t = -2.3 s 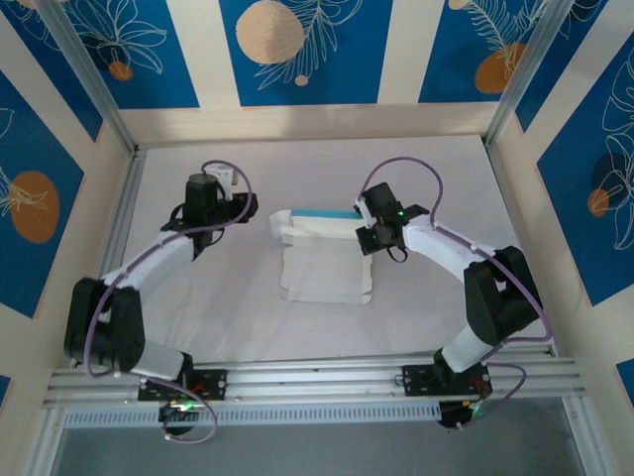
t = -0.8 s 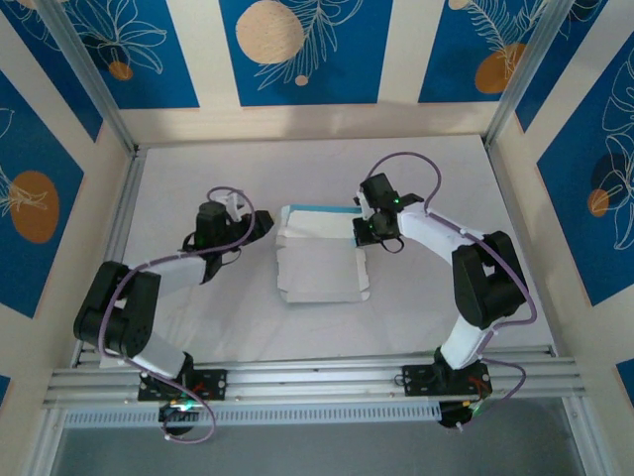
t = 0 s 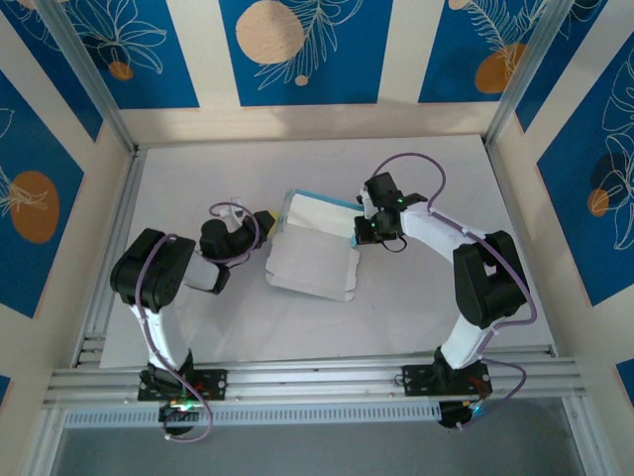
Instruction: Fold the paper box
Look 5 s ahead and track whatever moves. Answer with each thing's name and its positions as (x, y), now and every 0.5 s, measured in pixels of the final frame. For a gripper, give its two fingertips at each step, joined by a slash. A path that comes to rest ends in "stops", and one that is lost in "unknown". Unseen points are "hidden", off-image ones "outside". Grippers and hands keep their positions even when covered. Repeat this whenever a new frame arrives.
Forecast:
robot's left gripper: (278, 217)/(279, 215) (281, 219)/(284, 216) (276, 218)/(282, 217) (275, 217)/(284, 221) (277, 213)/(286, 218) (275, 212)/(284, 217) (270, 204)/(285, 212) (249, 197)/(261, 202) (258, 213)/(269, 218) (268, 213)/(278, 219) (274, 212)/(284, 219)

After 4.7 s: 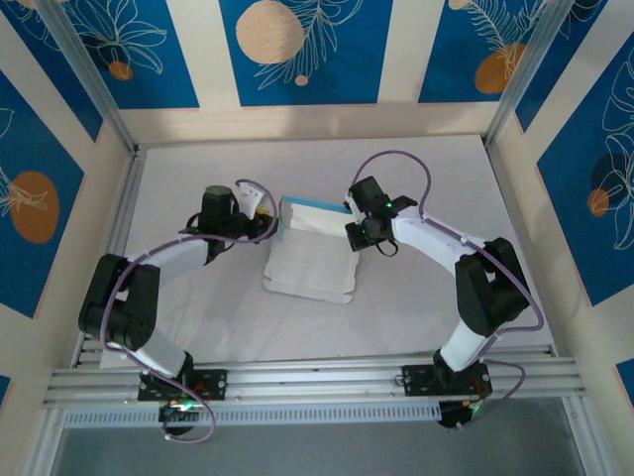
white and blue paper box: (314, 249) (311, 248) (309, 247) (307, 244) (308, 243) (304, 241) (303, 237) (311, 235) (320, 234) (324, 243) (330, 248)
robot's left gripper: (270, 214)/(280, 220) (275, 212)/(285, 219) (278, 210)/(287, 217) (281, 209)/(285, 213) (279, 207)/(287, 214) (278, 202)/(288, 210) (277, 199)/(285, 205) (272, 205)/(283, 213) (264, 199)/(278, 207) (258, 188)/(272, 201) (281, 212)/(289, 231)
robot's right gripper: (358, 238)/(359, 238) (357, 238)/(357, 238) (355, 239)/(355, 239) (352, 241)/(353, 240) (353, 241)/(354, 241) (349, 243)/(350, 243) (349, 242)/(350, 242) (359, 231)/(359, 231) (369, 218)/(370, 218) (363, 225)/(364, 225) (367, 220)/(368, 219)

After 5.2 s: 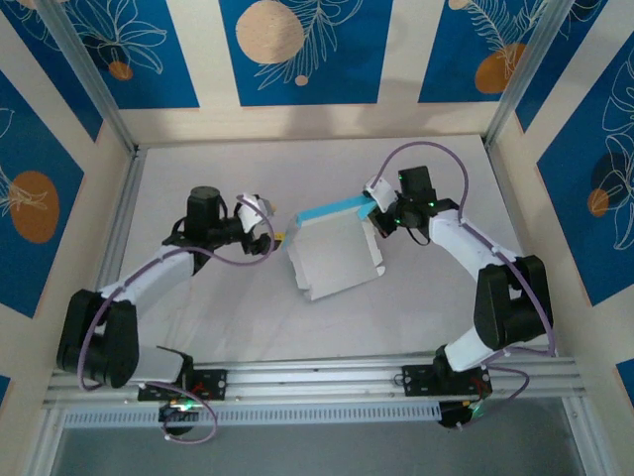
white and blue paper box: (334, 246) (332, 244) (330, 243) (317, 243) (306, 242) (304, 238) (303, 234) (302, 232) (301, 232) (300, 232) (293, 228)
robot's left gripper: (276, 211)/(286, 235) (276, 217)/(285, 240) (267, 218)/(276, 241) (273, 213)/(281, 233) (277, 208)/(283, 221) (280, 198)/(281, 200) (282, 187)/(283, 188) (280, 181)/(282, 182) (286, 190)/(287, 190) (282, 186)/(283, 186) (280, 181)/(284, 183)
robot's right gripper: (371, 215)/(371, 215) (365, 214)/(365, 214) (368, 213)/(368, 212) (360, 217)/(360, 216) (350, 222)/(350, 221) (353, 220)/(354, 219) (349, 224)/(350, 224) (342, 226)/(342, 226) (351, 226)/(351, 226) (341, 230)/(342, 230) (334, 233)/(335, 233)

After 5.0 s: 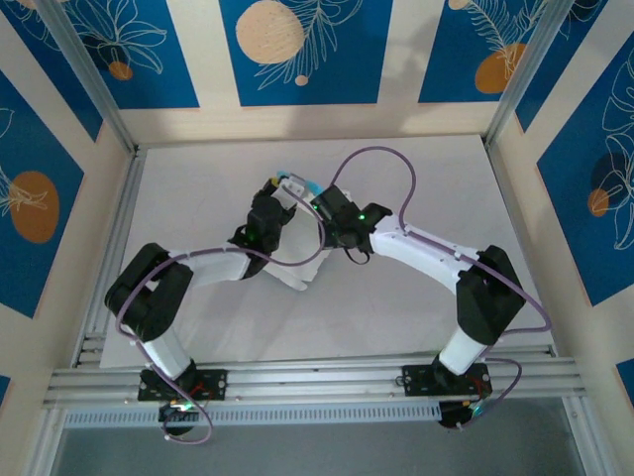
white and blue paper box: (293, 228) (303, 233) (309, 235) (312, 233) (310, 239) (304, 239) (299, 237) (292, 235) (289, 232) stops
robot's left gripper: (279, 181)/(284, 183) (280, 199)/(294, 208) (278, 198)/(301, 216) (273, 199)/(296, 219) (259, 195)/(272, 212) (268, 206)/(275, 217) (265, 200)/(271, 209) (263, 197)/(267, 202) (257, 190)/(265, 198) (255, 188)/(265, 198) (252, 186)/(265, 198)
robot's right gripper: (334, 233)/(335, 233) (347, 228)/(348, 227) (351, 219)/(352, 219) (355, 221)/(356, 221) (355, 226)/(355, 225) (352, 225)/(353, 224) (345, 228)/(346, 227) (338, 232)/(339, 232) stops

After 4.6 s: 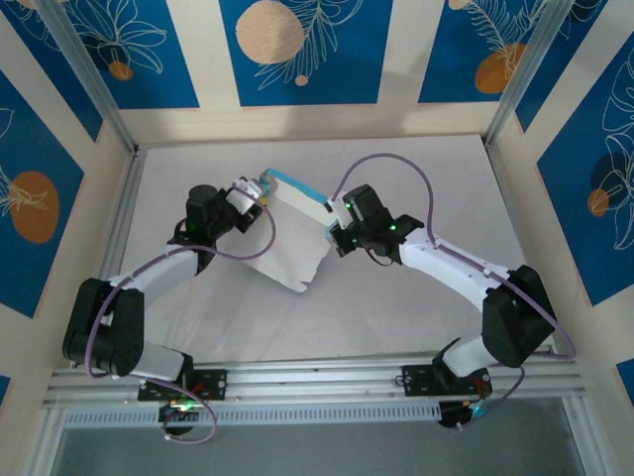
white and blue paper box: (284, 229) (290, 232) (293, 232) (290, 233) (284, 232) (293, 233) (301, 234) (310, 238) (321, 249) (327, 260) (329, 276)
robot's left gripper: (253, 188)/(264, 198) (253, 187)/(265, 199) (262, 189)/(273, 203) (266, 191)/(269, 194) (266, 189)/(266, 189) (266, 179)/(266, 179) (268, 185)/(268, 185) (277, 208)/(277, 208) (289, 225)/(289, 225) (292, 230)/(292, 230) (303, 241)/(303, 241)
robot's right gripper: (335, 233)/(336, 232) (342, 233)/(343, 232) (343, 230)/(343, 229) (338, 233)/(339, 233) (333, 239)/(333, 238) (319, 238)/(320, 238) (335, 229)/(336, 229) (352, 226)/(353, 226) (356, 238)/(363, 234) (346, 237)/(368, 224) (330, 205)/(331, 204)

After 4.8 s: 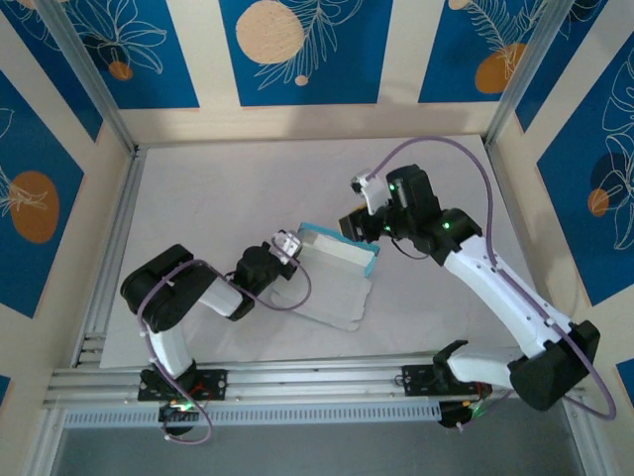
white and blue paper box: (329, 275) (329, 278) (330, 280) (331, 282) (338, 278) (345, 274) (344, 275) (337, 279) (330, 282) (324, 282) (320, 280)
robot's left gripper: (300, 240)/(300, 240) (305, 244)/(305, 244) (306, 246)/(306, 246) (302, 246)/(302, 246) (304, 241)/(304, 241) (310, 242)/(311, 242) (314, 244)/(314, 244) (310, 243)/(310, 243) (309, 243)/(309, 243) (306, 242)/(306, 242) (300, 241)/(300, 241)
robot's right gripper: (341, 223)/(352, 215) (312, 220)/(313, 220) (306, 236)/(306, 236) (303, 237)/(304, 237) (305, 234)/(305, 234) (326, 214)/(340, 215) (315, 231)/(328, 231) (310, 230)/(321, 236) (313, 228)/(321, 239) (311, 229)/(317, 241) (304, 226)/(310, 239)

